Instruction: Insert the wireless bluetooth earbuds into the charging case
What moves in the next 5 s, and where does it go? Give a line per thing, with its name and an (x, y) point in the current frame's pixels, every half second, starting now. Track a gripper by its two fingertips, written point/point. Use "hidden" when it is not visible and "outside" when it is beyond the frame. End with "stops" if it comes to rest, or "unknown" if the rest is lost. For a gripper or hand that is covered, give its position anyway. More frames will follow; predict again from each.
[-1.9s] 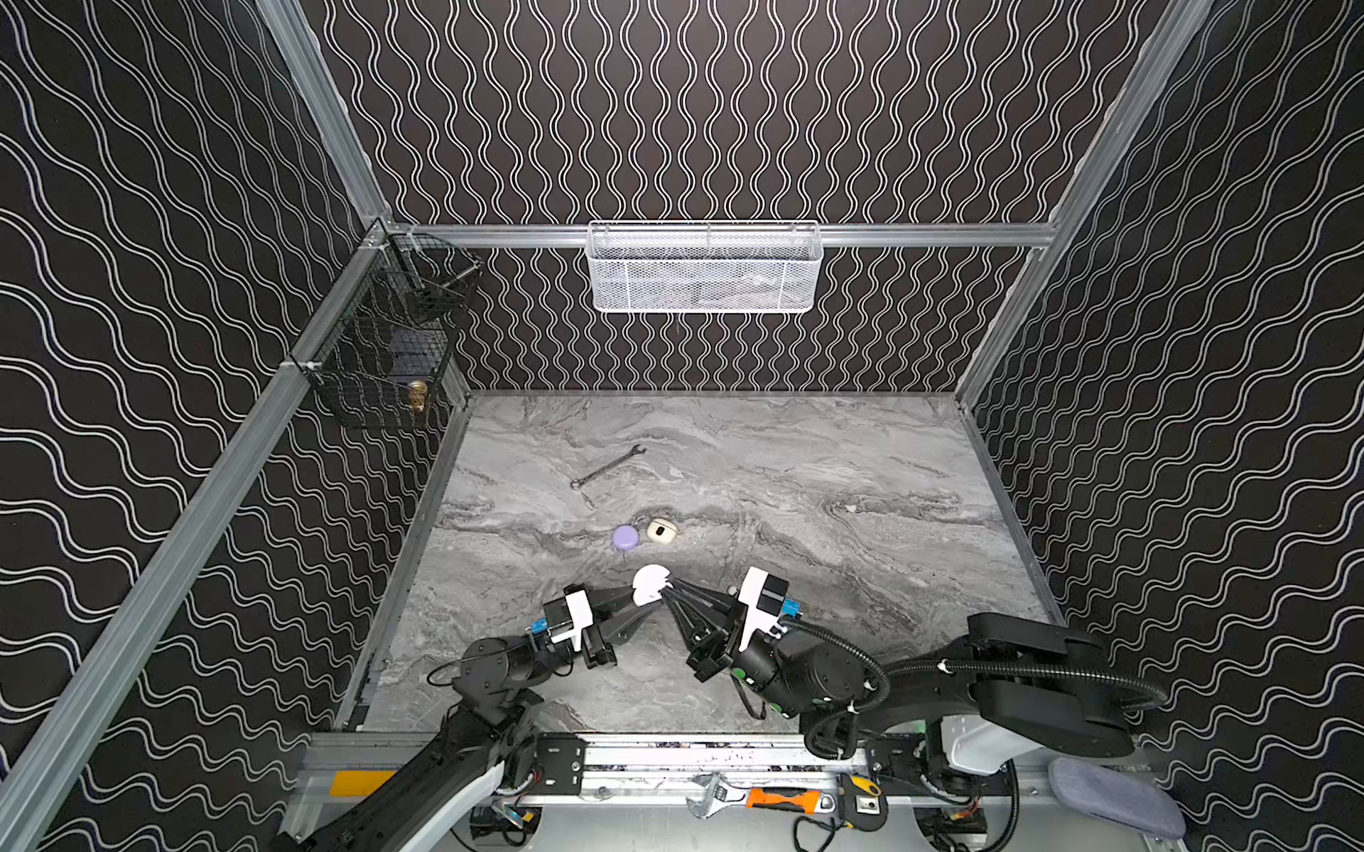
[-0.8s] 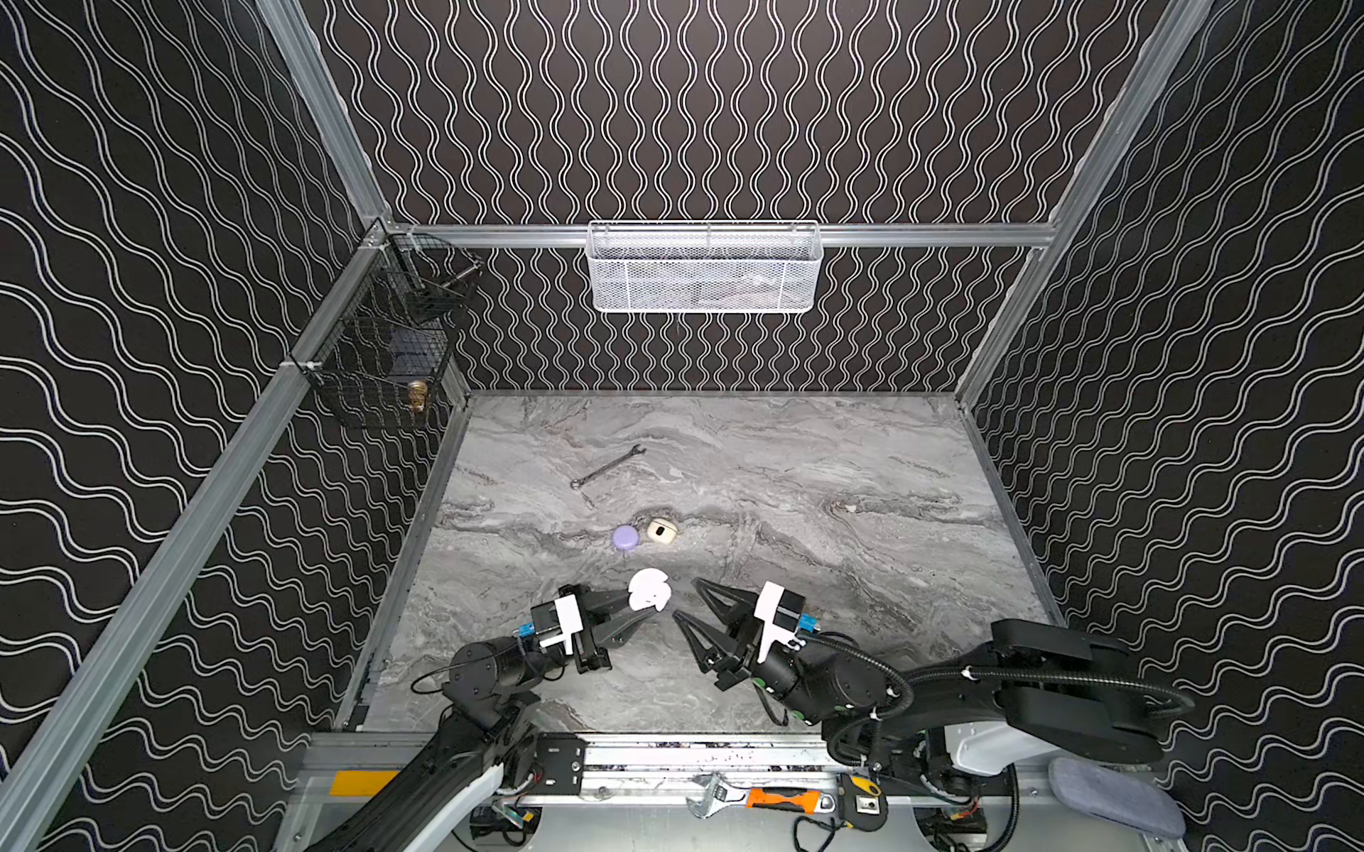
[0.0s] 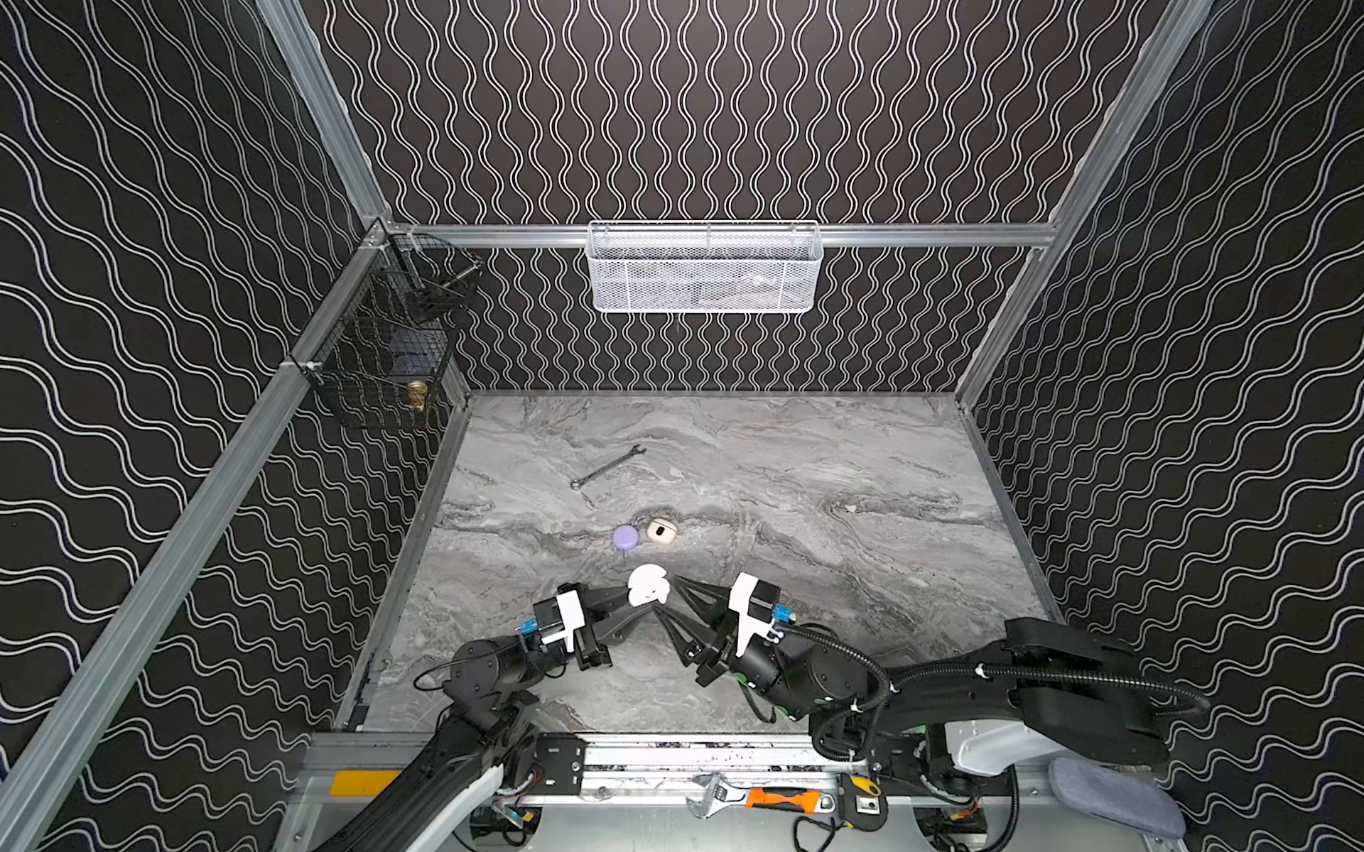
robot's right gripper: (658, 601)/(675, 578) (672, 598)/(689, 575) (653, 605)/(678, 571) (663, 595)/(680, 575) (672, 587)/(686, 572) (719, 556)/(738, 550) (719, 586)/(746, 578) (721, 591)/(739, 585) (722, 594)/(735, 589) (726, 593)/(732, 590) (714, 563)/(721, 561)

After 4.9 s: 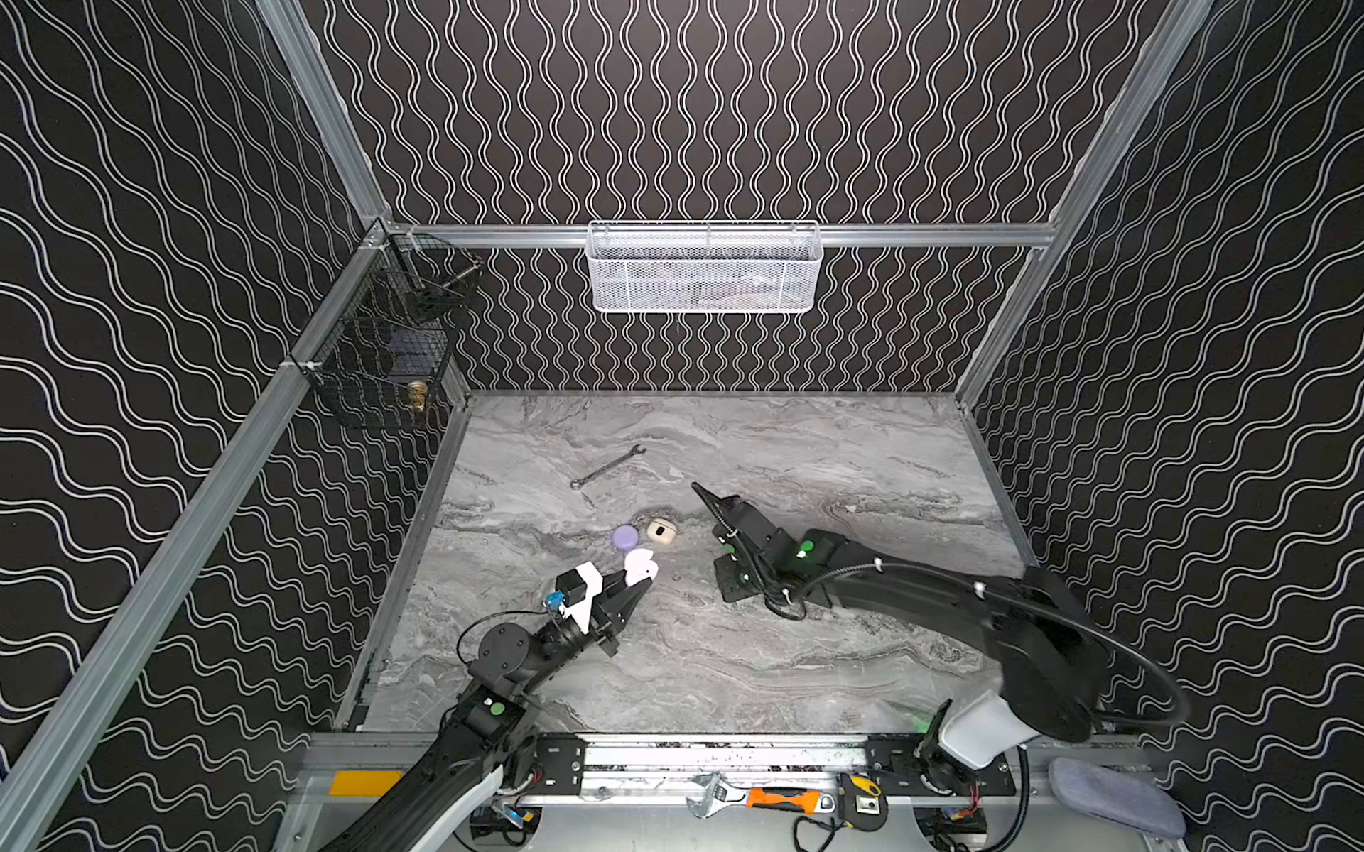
white round charging case: (639, 567) (633, 560) (632, 564) (632, 566) (630, 565) (635, 571) (645, 581) (656, 591) stops
white earbud: hidden (659, 575) (635, 564) (630, 562) (628, 562) (634, 570) (646, 581) (658, 593) (657, 598) (658, 604) hidden
robot's left gripper: (642, 571)/(648, 579) (636, 564)/(642, 573) (637, 568)/(643, 577) (638, 574)/(643, 583) (635, 570)/(641, 579) (638, 575)/(644, 584) (640, 578)/(645, 588) (658, 596)/(661, 607) stops
robot's right gripper: (722, 572)/(729, 570) (657, 579)/(663, 573) (632, 564)/(638, 558) (628, 566)/(636, 560) (618, 564)/(625, 558) (614, 581)/(634, 561) (639, 569)/(659, 549) (674, 513)/(686, 505) (646, 559)/(655, 549) (661, 579)/(666, 570) (672, 579)/(677, 570)

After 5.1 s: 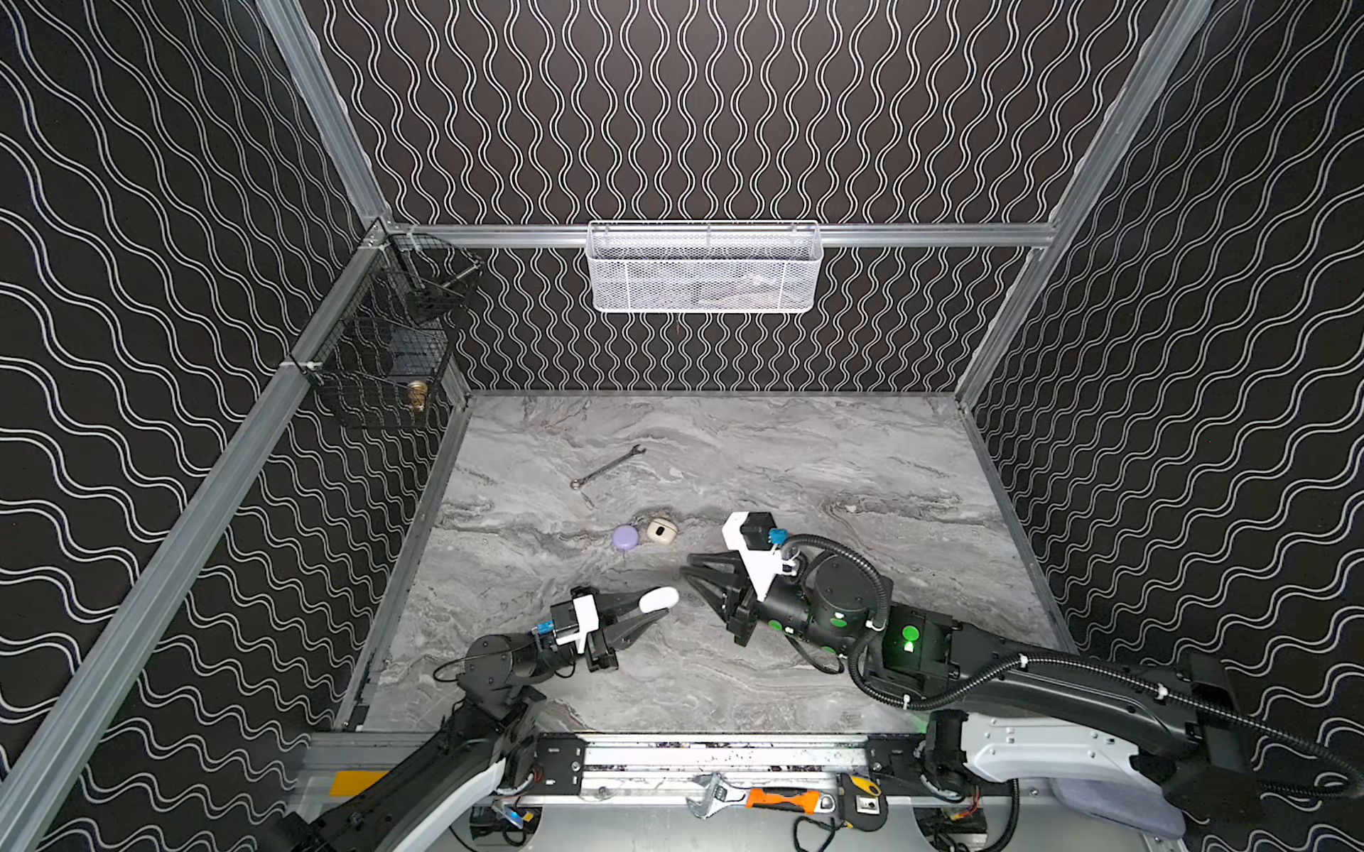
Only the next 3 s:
white round charging case: (659, 599) (717, 581) (735, 566) (739, 554) stops
robot's left gripper: (661, 595)/(664, 606) (712, 570)/(718, 574) (741, 565)/(747, 568) (740, 558)/(749, 562) (696, 535)/(742, 549) (525, 520)/(580, 516) (510, 520)/(562, 515)
robot's right gripper: (683, 567)/(689, 557) (799, 480)/(855, 490) (885, 486)/(942, 506) (905, 509)/(960, 527) (906, 498)/(961, 513) (895, 503)/(949, 514) (895, 504)/(949, 514)

